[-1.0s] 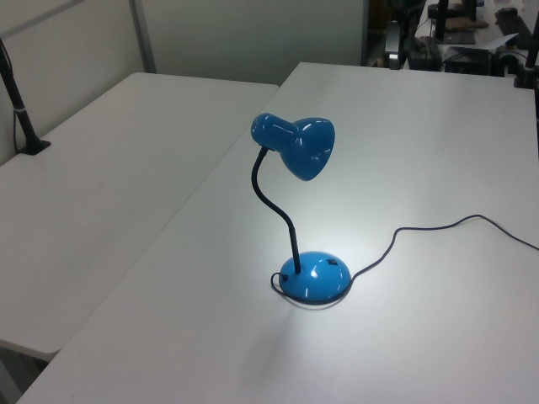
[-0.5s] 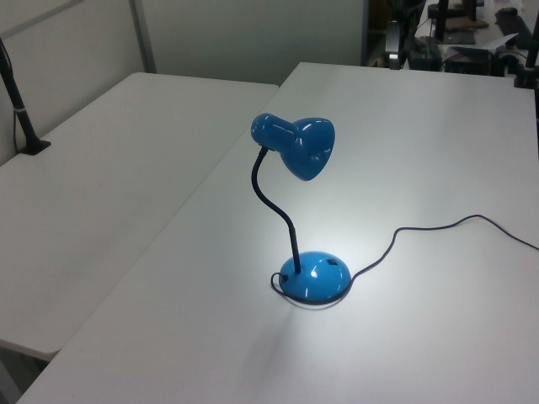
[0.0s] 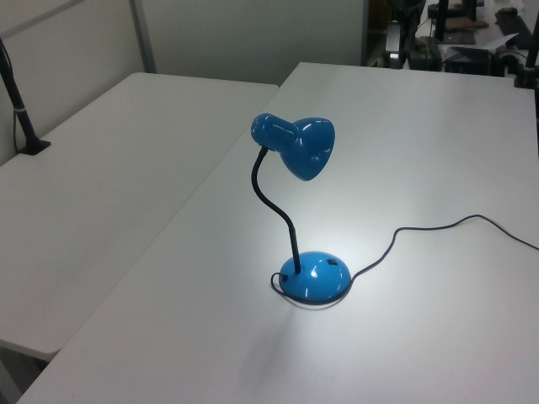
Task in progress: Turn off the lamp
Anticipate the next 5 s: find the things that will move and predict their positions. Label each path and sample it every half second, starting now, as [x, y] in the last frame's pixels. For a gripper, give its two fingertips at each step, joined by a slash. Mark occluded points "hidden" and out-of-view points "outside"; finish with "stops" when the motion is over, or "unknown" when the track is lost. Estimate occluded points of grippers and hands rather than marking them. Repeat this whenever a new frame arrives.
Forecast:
gripper: [409, 51]/[396, 68] [404, 63]/[401, 67] [402, 68]/[402, 68] [393, 99]/[393, 99] [381, 150]/[381, 150] [375, 180]/[375, 181] [369, 203]/[369, 203] [361, 230]/[361, 231] [342, 247]/[342, 248] [334, 256]/[335, 256] [335, 259]/[335, 259]

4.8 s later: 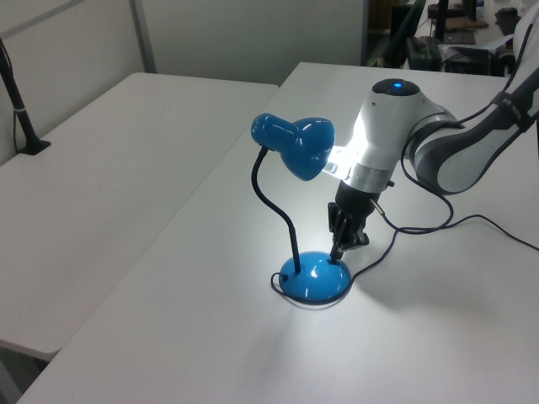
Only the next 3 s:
gripper: [335, 257]/[335, 257] [336, 259]/[336, 260] [356, 255]/[356, 255] [374, 204]/[374, 204] [378, 153]/[378, 153] [386, 102]/[384, 106] [407, 52]/[395, 71]

